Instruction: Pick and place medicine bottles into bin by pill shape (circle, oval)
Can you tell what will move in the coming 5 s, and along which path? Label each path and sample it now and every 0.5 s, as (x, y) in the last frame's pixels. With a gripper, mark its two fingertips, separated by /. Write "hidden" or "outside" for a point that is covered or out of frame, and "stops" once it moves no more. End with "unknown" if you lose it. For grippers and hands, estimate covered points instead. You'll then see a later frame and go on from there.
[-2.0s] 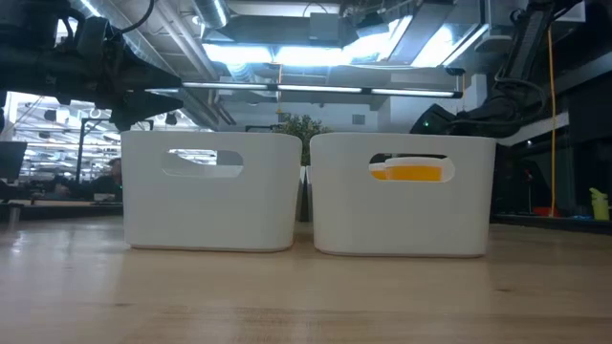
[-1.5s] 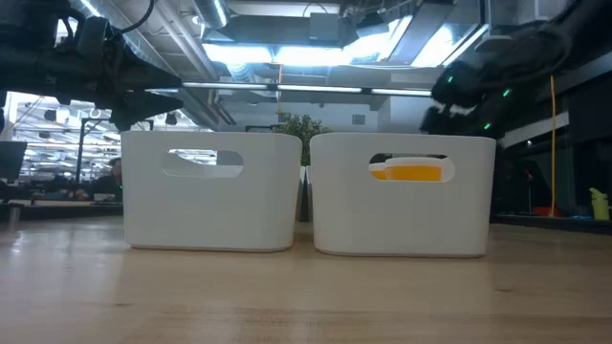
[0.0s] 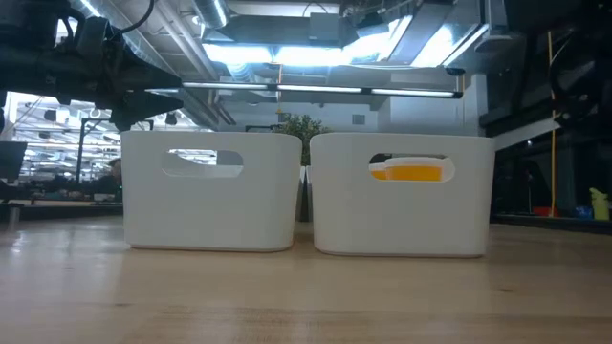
pale green medicine bottle: hidden hidden hidden hidden hidden hidden hidden hidden hidden (548, 89) (346, 92)
robot's right gripper: outside outside outside outside outside outside outside outside outside (524, 39)/(535, 50) (330, 60)/(335, 67)

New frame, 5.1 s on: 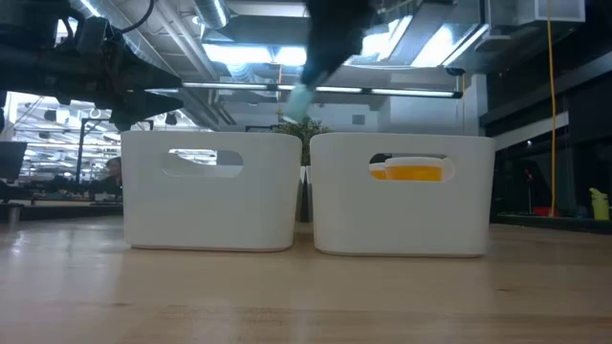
pale green medicine bottle: (305, 93) (227, 119) (226, 175) (228, 189) stops
robot's right gripper: (308, 63)/(312, 68) (230, 95)/(234, 98) (222, 142)/(226, 144) (231, 157)/(235, 159) (225, 157)/(231, 159) (224, 156)/(231, 159) (207, 135)/(218, 142) outside/(256, 13) outside outside outside

